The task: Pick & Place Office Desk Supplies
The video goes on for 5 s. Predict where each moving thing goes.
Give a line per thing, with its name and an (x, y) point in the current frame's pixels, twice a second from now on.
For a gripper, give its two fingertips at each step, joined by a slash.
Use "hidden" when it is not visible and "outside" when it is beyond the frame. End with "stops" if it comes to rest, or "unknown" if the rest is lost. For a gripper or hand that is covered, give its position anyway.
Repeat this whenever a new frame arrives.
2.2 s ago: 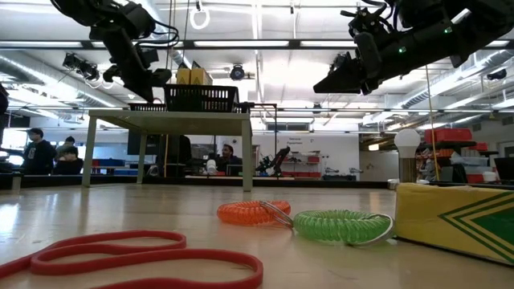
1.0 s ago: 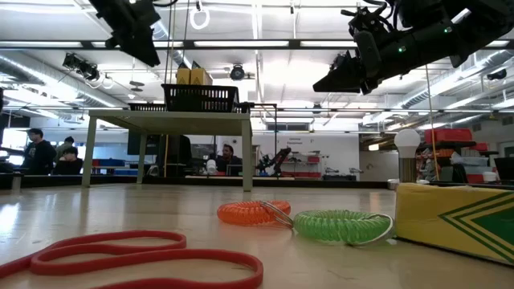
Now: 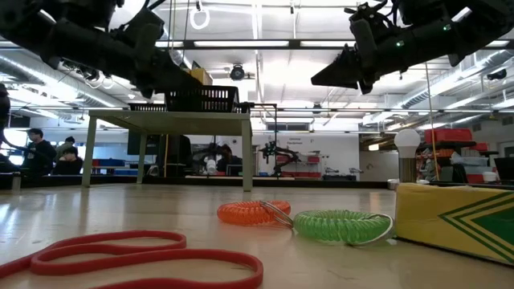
yellow rubber band: hidden hidden hidden hidden hidden hidden hidden hidden hidden (299, 154) (292, 169)
robot's left gripper: (201, 86)/(201, 86) (208, 78)/(208, 78) (206, 76)/(207, 75) stops
robot's right gripper: (312, 81)/(312, 81) (319, 93)/(319, 94) (347, 91)/(347, 91) (386, 118)/(386, 118) (399, 144)/(399, 144) (463, 131)/(463, 131) (473, 171)/(472, 171) outside outside (331, 124)/(331, 124) (271, 169)/(272, 170)

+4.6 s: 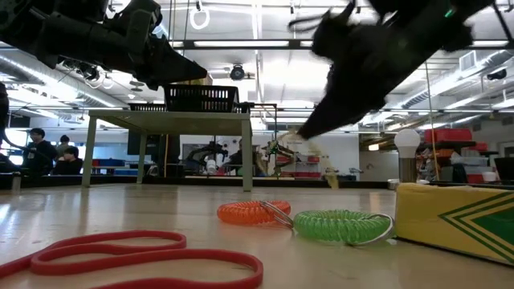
yellow rubber band: (299, 154) (290, 173) (282, 192) (279, 199) (279, 199) (275, 196) (269, 192) (240, 53) (200, 28) (166, 44) (157, 79)
robot's left gripper: (207, 74)/(207, 73) (207, 74)/(207, 74) (209, 63)/(209, 62) (219, 48)/(219, 45) (265, 139)/(272, 134) (261, 188)/(273, 192) (263, 196)/(264, 196) (243, 52)/(243, 52) outside (165, 31)/(165, 31) (155, 62)/(155, 62)
robot's right gripper: (306, 134)/(306, 135) (272, 166)/(274, 167) (321, 127)/(321, 128) (348, 141)/(347, 142) (380, 149)/(380, 149) (386, 141)/(385, 141) (374, 135)/(374, 136) (366, 136)/(366, 136) (364, 132)/(364, 132) stops

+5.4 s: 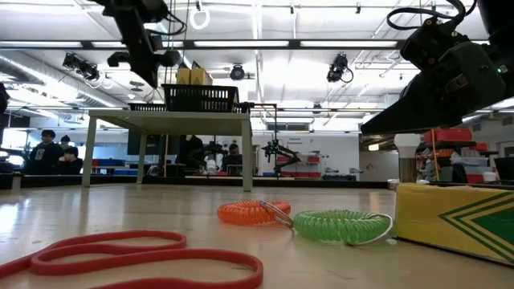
orange coil keychain: (255, 213) (255, 213) (255, 213) (255, 213) (255, 213) (255, 213) (246, 208) (235, 203) (232, 202) (230, 203) (210, 190)
robot's left gripper: (155, 85)/(155, 85) (160, 99)/(164, 99) (156, 76)/(162, 75) (181, 27)/(181, 26) (231, 87)/(232, 86) (239, 178)/(254, 174) (238, 212)/(254, 213) (198, 171)/(199, 171) (230, 150)/(235, 149) (236, 201)/(237, 207) (225, 205)/(225, 206)
robot's right gripper: (363, 130)/(363, 131) (363, 130)/(363, 130) (363, 128)/(362, 129) (358, 124)/(358, 124) (356, 120)/(356, 120) stops

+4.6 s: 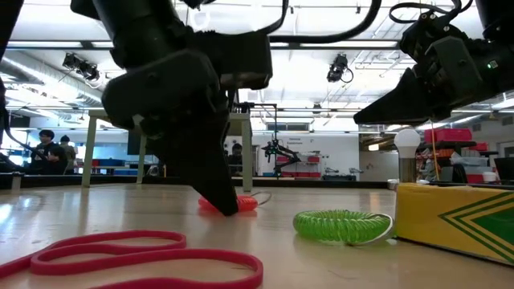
orange coil keychain: (230, 203) (205, 186) hidden hidden hidden hidden hidden hidden hidden hidden hidden
robot's left gripper: (233, 207)/(234, 215) (216, 185)/(216, 185) (231, 4)/(232, 3) (230, 30)/(231, 29) (233, 86)/(234, 86) (228, 91)/(235, 90) (249, 51)/(252, 49) outside (15, 57)/(2, 43) outside outside
robot's right gripper: (356, 119)/(356, 119) (356, 119)/(356, 119) (356, 119)/(356, 119) (355, 117)/(355, 117) (355, 117)/(355, 117) (354, 114)/(354, 114) (354, 115)/(354, 115) (353, 110)/(353, 110) stops

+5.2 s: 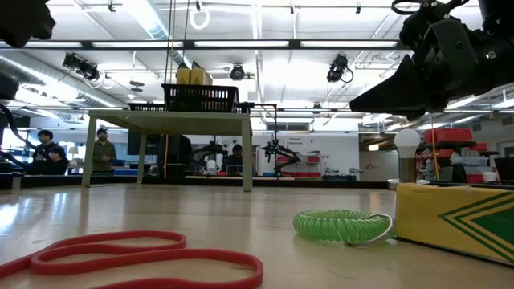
Crayola crayon box: hidden hidden hidden hidden (155, 157) (188, 148) (196, 151) (197, 157) stops
robot's left gripper: outside outside outside outside (127, 112)/(127, 112) (184, 103)/(184, 103) (199, 122)/(199, 122) (198, 127)/(200, 129) (205, 116)/(213, 121) (199, 117)/(208, 125) (196, 84)/(199, 80)
robot's right gripper: (352, 106)/(352, 106) (352, 105)/(352, 106) (352, 105)/(352, 106) (352, 105)/(352, 105) (351, 104)/(351, 105) (344, 118)/(343, 118) (334, 129)/(334, 130) stops

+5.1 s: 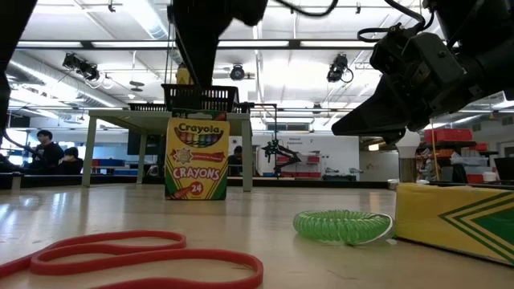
Crayola crayon box: (197, 157) (197, 157) (196, 154) (200, 33) (209, 40) (215, 60) (219, 77) (220, 82) (221, 84) stops
robot's left gripper: (200, 90)/(203, 87) (207, 127)/(206, 128) (197, 131)/(197, 130) (193, 24)/(196, 19) (200, 16)/(205, 13) (207, 49)/(213, 48) (213, 66)/(219, 64) (212, 67)/(220, 65) (209, 67)/(225, 63) (222, 29)/(228, 27) (258, 65)/(258, 65)
robot's right gripper: (335, 130)/(334, 130) (335, 130)/(335, 130) (335, 130)/(335, 130) (335, 129)/(335, 130) (331, 115)/(331, 116) stops

